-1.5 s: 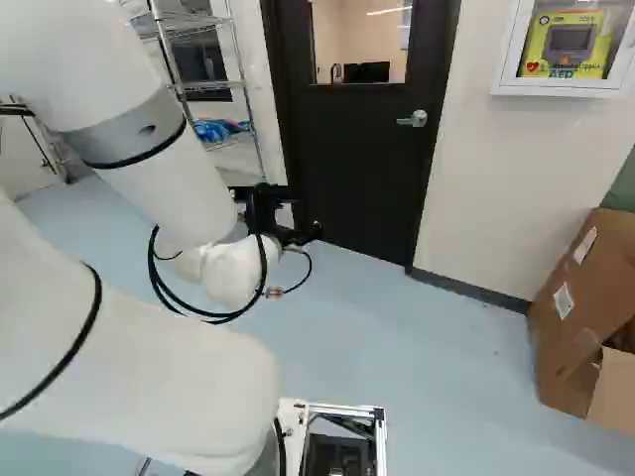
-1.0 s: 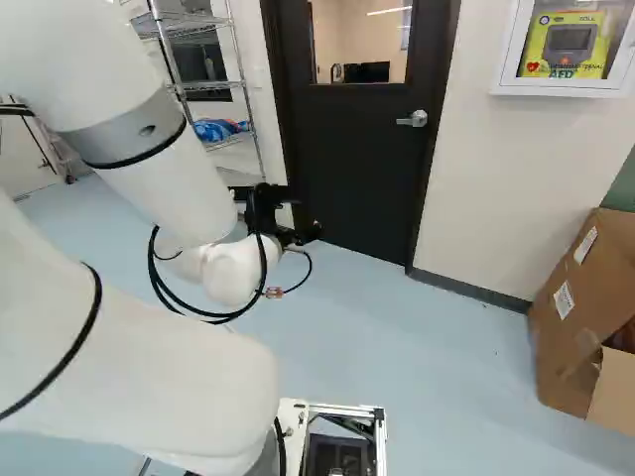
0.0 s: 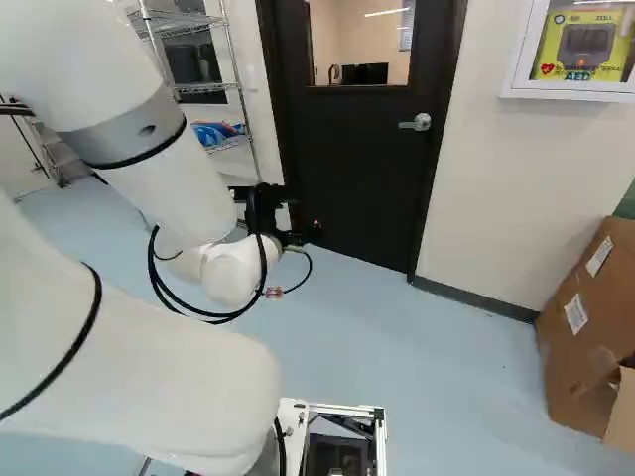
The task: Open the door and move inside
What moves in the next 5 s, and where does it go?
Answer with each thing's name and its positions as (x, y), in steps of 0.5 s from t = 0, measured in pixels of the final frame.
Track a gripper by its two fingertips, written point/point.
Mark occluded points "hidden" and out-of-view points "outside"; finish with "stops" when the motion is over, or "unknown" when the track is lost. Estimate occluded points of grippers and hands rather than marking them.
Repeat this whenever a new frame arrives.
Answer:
black door with window: (354, 128) (337, 130) (320, 133) (303, 135) (274, 138) (243, 142) (216, 148) (187, 155) (186, 162) (183, 167) (183, 167)

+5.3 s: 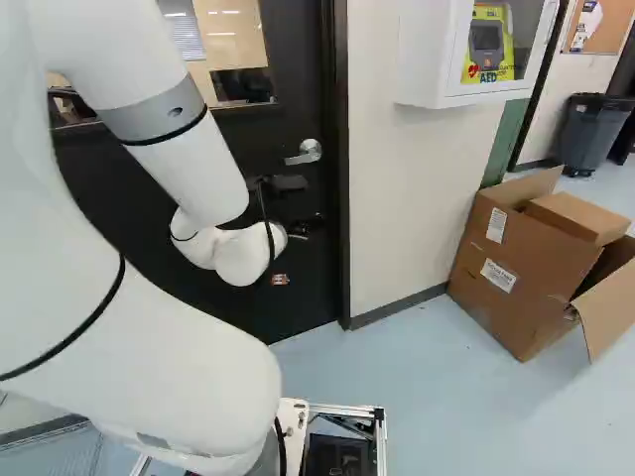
black robot gripper: (300, 190)/(321, 215) (298, 178)/(316, 201) (294, 168)/(310, 191) (292, 159)/(304, 181) (291, 152)/(299, 172) (292, 147)/(298, 167) (293, 150)/(298, 166) (295, 152)/(298, 165) (296, 154)/(299, 164) (297, 158)/(301, 166) (299, 162)/(303, 168)

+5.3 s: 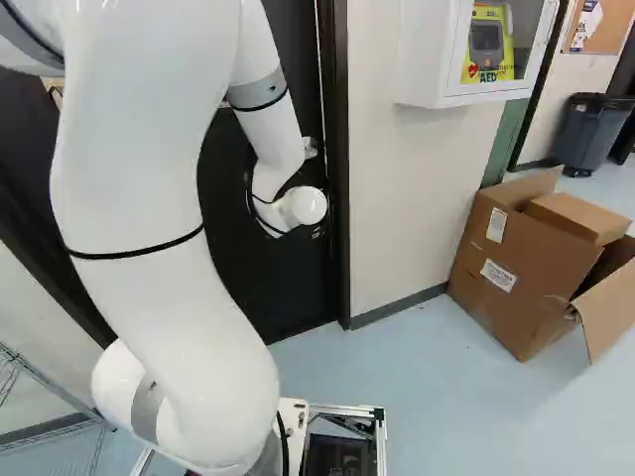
black door with window: (183, 166) (183, 166) (183, 166) (182, 165) (181, 164) (179, 162) (178, 161) (176, 159) (174, 158) (172, 156) (170, 155)
black robot gripper: (300, 165)/(305, 170) (302, 165)/(307, 170) (303, 163)/(308, 168) (303, 161)/(308, 166) (302, 159)/(307, 164) (299, 157)/(303, 162) (294, 156)/(299, 161) (290, 155)/(295, 160) (286, 154)/(291, 159) (281, 153)/(286, 158) (276, 153)/(281, 158)

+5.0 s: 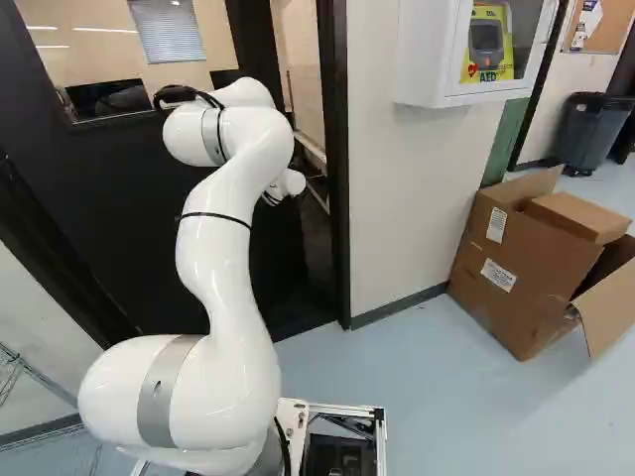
black robot gripper: (276, 153)/(281, 158) (273, 150)/(282, 160) (269, 147)/(284, 163) (268, 147)/(284, 164) (270, 148)/(285, 167) (273, 150)/(288, 170) (279, 155)/(295, 175) (286, 160)/(303, 180) (292, 165)/(312, 186) (299, 173)/(320, 195) (303, 182)/(326, 205)

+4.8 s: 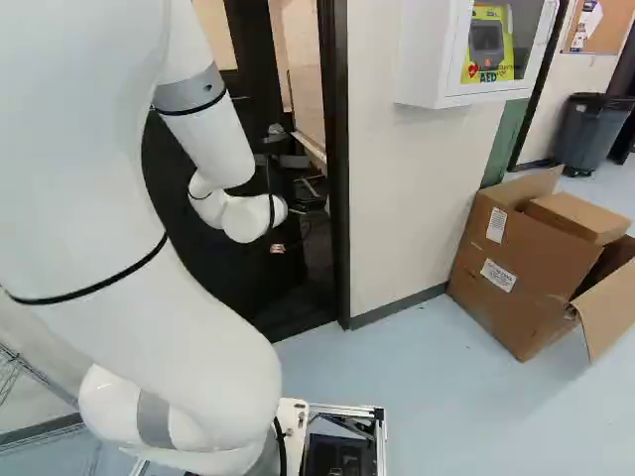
black door with window: (169, 154) (169, 154) (169, 154) (169, 154) (179, 156) (202, 161) (218, 166) (223, 169) (227, 172) stops
black robot gripper: (303, 178)/(324, 201) (305, 187)/(327, 211) (306, 191)/(329, 216) (306, 192)/(329, 217) (307, 193)/(330, 217) (310, 196)/(330, 215) (313, 199)/(330, 214) (317, 203)/(330, 214) (322, 206)/(330, 213) stops

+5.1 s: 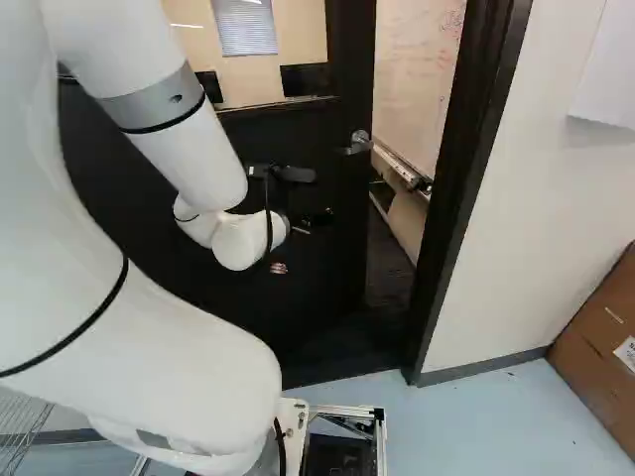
black door with window: (230, 174) (230, 174) (230, 174) (230, 174) (230, 174) (230, 173) (228, 172) (226, 172) (221, 169) (214, 166) (208, 164)
black robot gripper: (325, 209)/(330, 214) (325, 209)/(330, 214) (324, 208)/(329, 213) (322, 208)/(327, 213) (318, 208)/(323, 213) (313, 207)/(318, 212) (304, 204)/(309, 209) (296, 201)/(301, 206) (287, 200)/(292, 205) (280, 197)/(285, 202) (277, 196)/(282, 201)

